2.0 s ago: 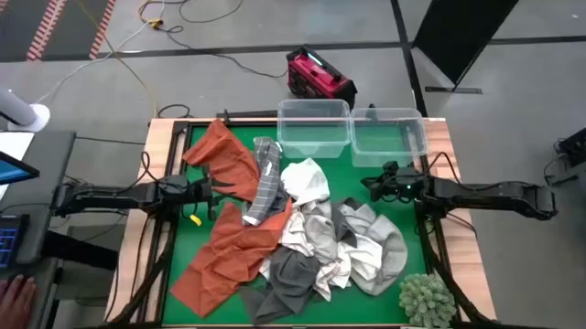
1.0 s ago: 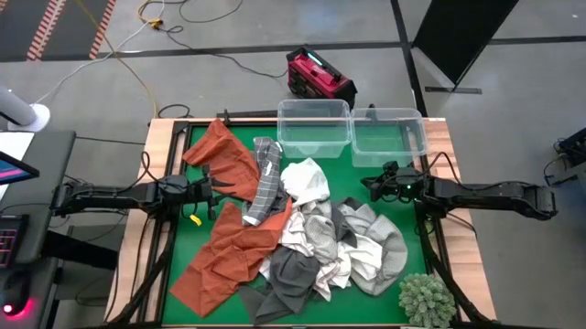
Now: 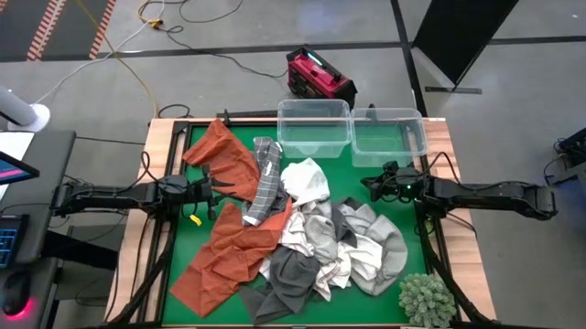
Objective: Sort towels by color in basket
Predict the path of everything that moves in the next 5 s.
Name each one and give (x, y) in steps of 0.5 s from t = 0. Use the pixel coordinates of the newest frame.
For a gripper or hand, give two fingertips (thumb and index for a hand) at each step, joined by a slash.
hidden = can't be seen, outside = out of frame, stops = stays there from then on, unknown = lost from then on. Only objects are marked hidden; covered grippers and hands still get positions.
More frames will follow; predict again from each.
white towel: (306, 181) (306, 181) (306, 181) (306, 181) (305, 181) (303, 183) (300, 184) (299, 183) (327, 140) (409, 99) (396, 94)
robot's left gripper: (235, 189)/(236, 195) (235, 188)/(236, 194) (233, 171)/(234, 175) (229, 163)/(228, 164) (232, 170)/(231, 171) (224, 155)/(226, 159) (228, 155)/(230, 158) (229, 152)/(230, 156) (229, 146)/(230, 150) (225, 134)/(227, 138) (222, 124)/(224, 128)
robot's right gripper: (361, 180)/(364, 178) (361, 180)/(364, 178) (355, 176)/(356, 176) (356, 184)/(354, 181) (324, 195)/(327, 188) (307, 187)/(316, 173) (297, 191)/(302, 183) (298, 169)/(298, 169) (361, 107)/(361, 107) (433, 45)/(434, 45) (420, 40)/(421, 40)

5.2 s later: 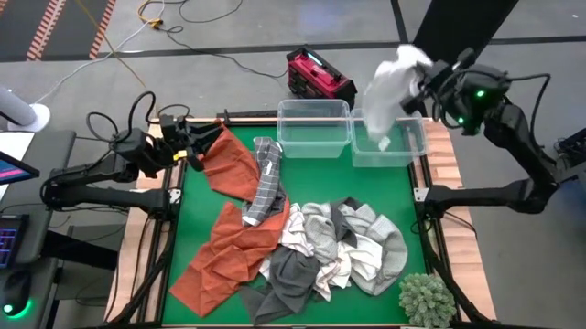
white towel: (391, 92) (392, 118) (390, 137) (385, 145) (378, 148) stops
robot's left gripper: (222, 124)/(223, 128) (224, 125)/(226, 129) (224, 125)/(226, 129) (224, 125)/(226, 129) (225, 127)/(227, 131) (229, 136)/(231, 139) (229, 136)/(231, 140) (229, 136)/(231, 140) (230, 140)/(232, 144) (232, 151)/(234, 155) (233, 171)/(234, 175)
robot's right gripper: (412, 67)/(412, 66) (415, 97)/(416, 97) (389, 122)/(390, 122) (405, 129)/(405, 129) (380, 127)/(381, 127) (383, 141)/(384, 141) (379, 148)/(385, 145) (372, 137)/(387, 133) (355, 149)/(365, 138) (341, 226)/(342, 208) (342, 229)/(347, 213)

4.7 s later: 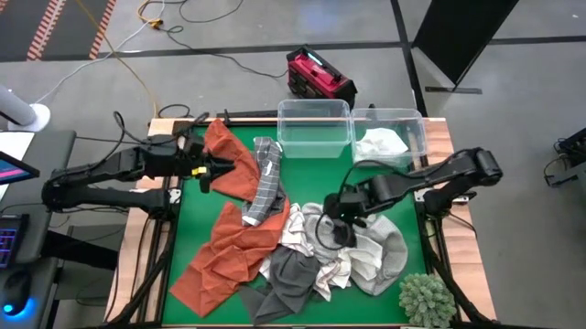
dark gray towel: (345, 222) (341, 212) (337, 201) (332, 191) (332, 147) (338, 96) (337, 96) (328, 108) (326, 110) (314, 113) (298, 114)
robot's left gripper: (234, 164)/(235, 168) (233, 173)/(234, 177) (235, 175)/(236, 178) (257, 153)/(258, 158) (250, 126)/(252, 131) (249, 129)/(251, 134) (267, 124)/(270, 129) (300, 134)/(308, 148) (325, 124)/(332, 137) (312, 107)/(312, 107) (289, 84)/(289, 84)
robot's right gripper: (331, 234)/(334, 216) (341, 232)/(345, 217) (344, 225)/(345, 224) (330, 155)/(330, 155) (336, 60)/(336, 60) outside outside outside (322, 21)/(322, 20) (314, 68)/(314, 67) (321, 110)/(324, 99)

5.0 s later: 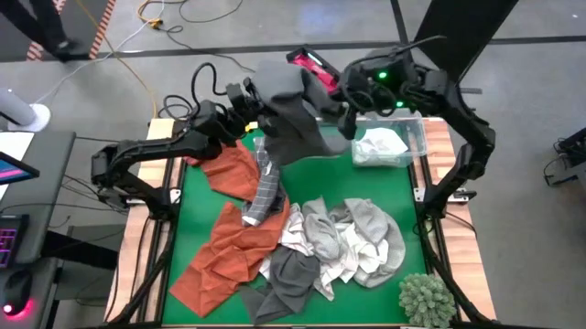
dark gray towel: (298, 114) (296, 121) (299, 133) (289, 132) (279, 131) (293, 96) (330, 53) (322, 110) (322, 107) (303, 104) (301, 111)
robot's left gripper: (289, 84)/(289, 84) (289, 92)/(289, 92) (292, 102)/(292, 102) (287, 97)/(287, 97) (280, 93)/(280, 94) (264, 93)/(267, 106) (249, 95)/(253, 106) (249, 94)/(253, 106) (249, 95)/(254, 106) (244, 97)/(248, 109) (243, 99)/(248, 110)
robot's right gripper: (321, 110)/(324, 99) (333, 124)/(340, 99) (306, 123)/(312, 97) (275, 132)/(279, 110) (278, 113)/(278, 112) (309, 69)/(310, 68) (342, 39)/(343, 38) (332, 105)/(332, 104) (325, 94)/(325, 93) (299, 96)/(299, 95) (297, 97)/(297, 96)

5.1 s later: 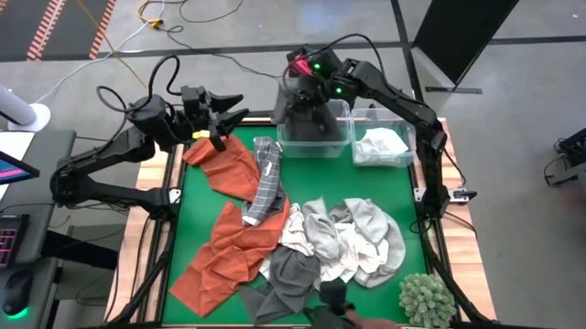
dark gray towel: (306, 115) (318, 124) (315, 129) stops
hand on the right: (353, 325)/(346, 312) outside outside outside outside (360, 324)/(365, 306) (341, 324)/(345, 306) (340, 323)/(344, 305) (342, 322)/(344, 302) outside outside
robot's left gripper: (242, 98)/(247, 110) (244, 98)/(249, 109) (244, 99)/(249, 109) (245, 101)/(250, 110) (246, 102)/(251, 112) (244, 102)/(249, 111) (244, 102)/(249, 112) (245, 105)/(250, 115) (243, 131)/(250, 140) (235, 160)/(243, 169) (228, 159)/(237, 166)
robot's right gripper: (306, 99)/(306, 98) (324, 117)/(325, 116) (307, 125)/(307, 124) (311, 134)/(311, 133) (316, 135)/(317, 131) (319, 124)/(327, 112) (296, 123)/(303, 111) (302, 127)/(308, 114) (302, 113)/(309, 99) (299, 153)/(303, 137) (313, 158)/(319, 141)

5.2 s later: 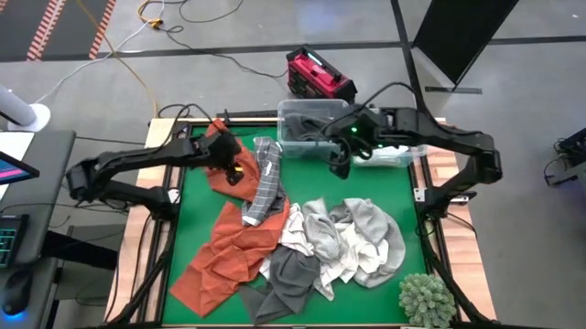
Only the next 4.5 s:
orange towel: (225, 161) (225, 161) (225, 161) (225, 161) (225, 161) (234, 163) (257, 165) (270, 161) (276, 160) (272, 148)
robot's left gripper: (234, 157)/(241, 166) (246, 163)/(246, 174) (252, 169)/(252, 169) (255, 158)/(256, 162) (253, 166)/(252, 177) (252, 171)/(252, 172) (259, 134)/(259, 134) (272, 142)/(272, 142) (278, 136)/(278, 136) (275, 120)/(275, 120)
robot's right gripper: (323, 158)/(329, 142) (326, 163)/(332, 146) (329, 159)/(334, 142) (326, 156)/(333, 138) (326, 160)/(332, 143) (326, 156)/(333, 138) (297, 147)/(302, 127) (280, 152)/(285, 130) (272, 150)/(278, 129) (262, 140)/(265, 131)

